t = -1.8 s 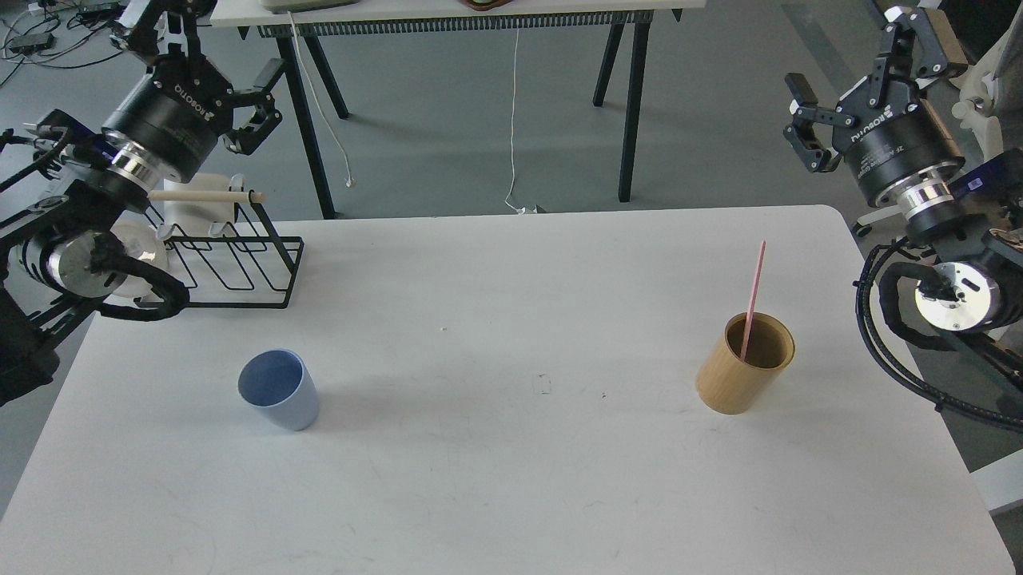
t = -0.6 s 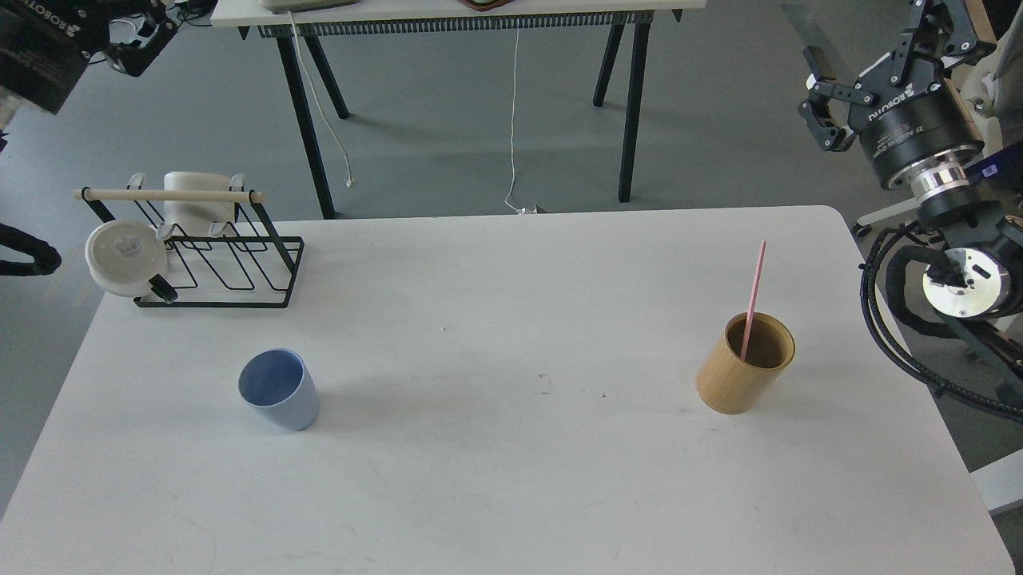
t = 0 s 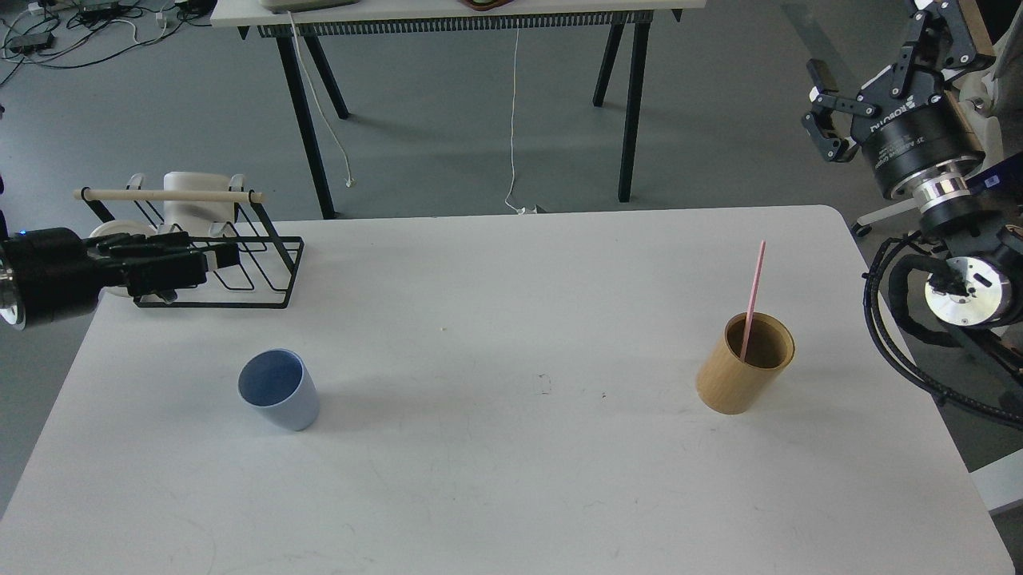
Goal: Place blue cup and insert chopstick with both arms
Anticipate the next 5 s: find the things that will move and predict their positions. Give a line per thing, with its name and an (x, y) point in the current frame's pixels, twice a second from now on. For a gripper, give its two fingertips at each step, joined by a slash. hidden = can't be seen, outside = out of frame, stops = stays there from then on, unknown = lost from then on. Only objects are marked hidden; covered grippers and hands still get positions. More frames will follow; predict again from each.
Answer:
blue cup: (280, 390) (280, 390) (280, 390) (279, 389) (274, 385) (314, 366) (430, 328) (515, 318) (544, 344) (557, 358) (561, 357)
robot's left gripper: (233, 243)/(187, 236) (249, 330)/(202, 313) (248, 355)/(202, 340) (258, 365)/(225, 353) (242, 363)/(242, 363) (250, 346)/(250, 346) (394, 264)/(394, 264) (509, 285)/(509, 285) (549, 319)/(549, 319) (547, 328)/(542, 322) (548, 335)/(535, 318)
robot's right gripper: outside/(815, 55) outside/(815, 65) outside/(819, 66) outside/(820, 70) (899, 3)/(820, 74) (904, 10)/(825, 79) outside/(916, 58) outside/(958, 73) outside/(969, 76) stops

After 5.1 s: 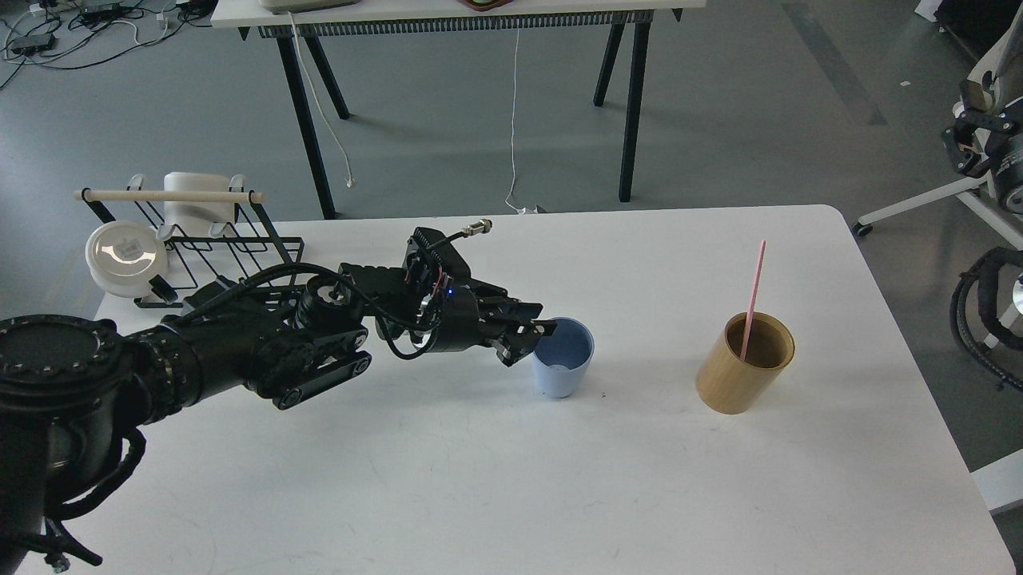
pink chopstick: (750, 318) (750, 318) (750, 318) (750, 318) (750, 318) (748, 318) (744, 318) (748, 295) (765, 208) (655, 195) (590, 234)
robot's left gripper: (551, 337)/(526, 307) (535, 227)/(494, 220) (481, 28)/(482, 88) outside/(370, 27) outside/(378, 54) (351, 1)/(377, 72) (350, 8)/(376, 78) (353, 11)/(379, 81) (356, 11)/(382, 81) (281, 54)/(306, 118) (272, 76)/(295, 137)
robot's right gripper: outside/(971, 76) outside/(980, 68) (953, 61)/(964, 103) (843, 248)/(891, 243) (756, 272)/(792, 265) (744, 262)/(755, 260) (747, 260)/(749, 260) (752, 237)/(752, 237) (782, 143)/(782, 143) (665, 99)/(665, 98) (581, 162)/(581, 162)

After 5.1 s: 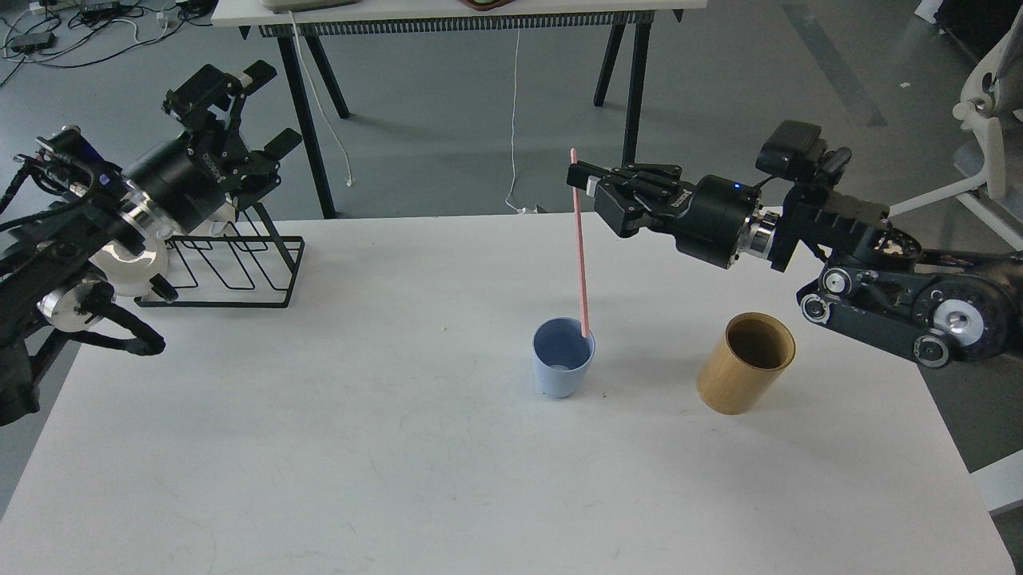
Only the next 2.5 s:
pink chopstick: (580, 243) (548, 251) (552, 283) (548, 315) stops
robot's left gripper: (273, 76)/(296, 138) (273, 90)/(295, 150) (272, 91)/(294, 151) (273, 92)/(296, 152) (296, 94)/(319, 154) (276, 96)/(306, 157)
robot's right gripper: (573, 172)/(573, 171) (538, 185)/(538, 184) (520, 215)/(531, 207) (513, 220)/(541, 200) (648, 87)/(685, 93) (788, 57)/(762, 118)

